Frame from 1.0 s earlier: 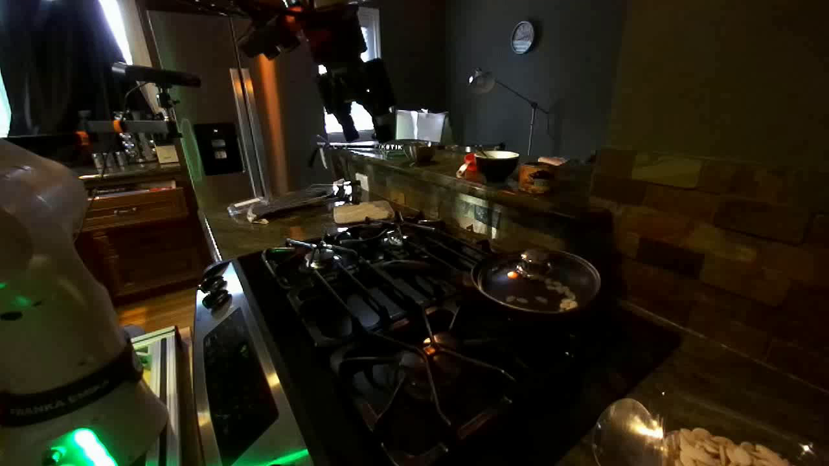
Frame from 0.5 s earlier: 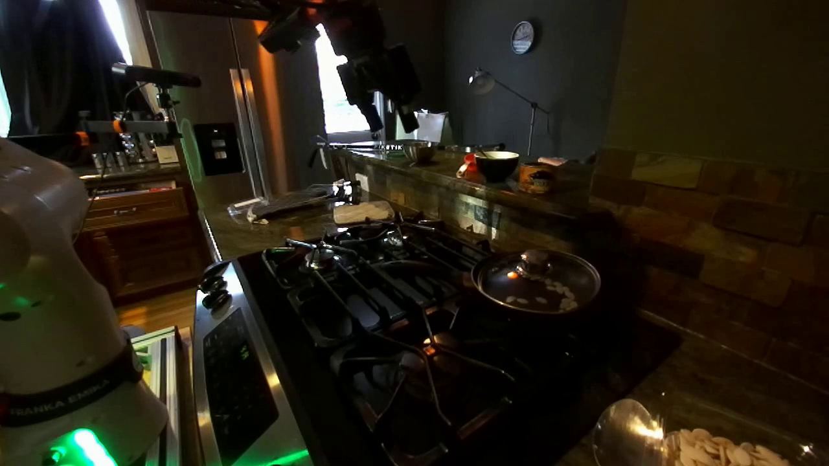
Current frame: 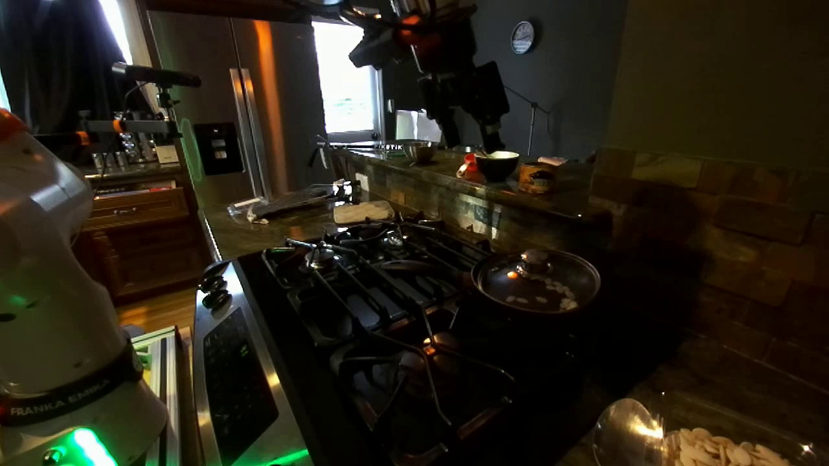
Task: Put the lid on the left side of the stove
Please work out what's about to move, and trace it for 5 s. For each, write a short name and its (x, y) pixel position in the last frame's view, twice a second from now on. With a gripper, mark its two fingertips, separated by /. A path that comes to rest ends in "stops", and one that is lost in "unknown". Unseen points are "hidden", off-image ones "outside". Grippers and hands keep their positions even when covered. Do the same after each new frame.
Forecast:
glass pan lid: (536, 281) (536, 281) (536, 281) (536, 281) (536, 281) (536, 281) (536, 281) (536, 281) (537, 271) (522, 248) (472, 231)
gripper: (493, 151)/(455, 147) (506, 161)/(469, 155) (535, 236)/(492, 222) (559, 250)/(514, 237) (542, 252)/(502, 234) (555, 256)/(514, 238) (558, 266)/(517, 248) (546, 271)/(523, 261) (548, 264)/(526, 257) (540, 234)/(517, 229) (485, 217)/(463, 212)

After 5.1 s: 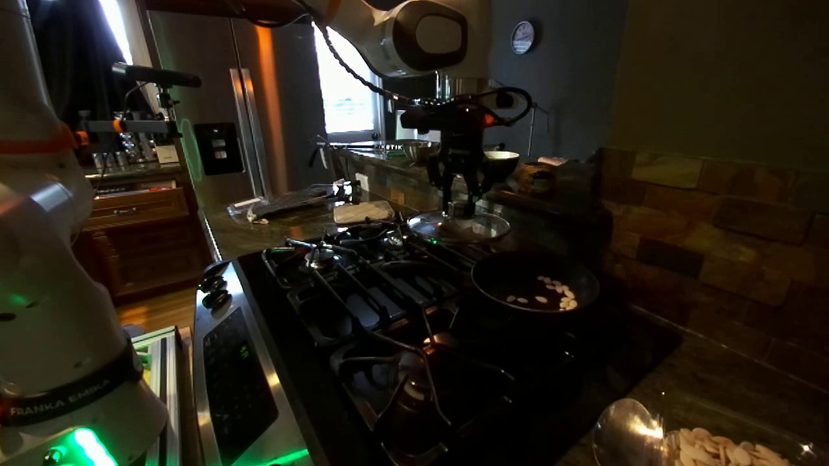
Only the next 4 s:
glass pan lid: (459, 227) (402, 223) (382, 225) (370, 228) (383, 225) (396, 216) stops
gripper: (471, 214)/(449, 210) (417, 213)/(397, 210) (382, 215)/(362, 212) (383, 219)/(363, 216) (394, 216)/(376, 216) (404, 205)/(386, 206) (412, 212)/(395, 212) (410, 207)/(385, 207) (416, 190)/(380, 189)

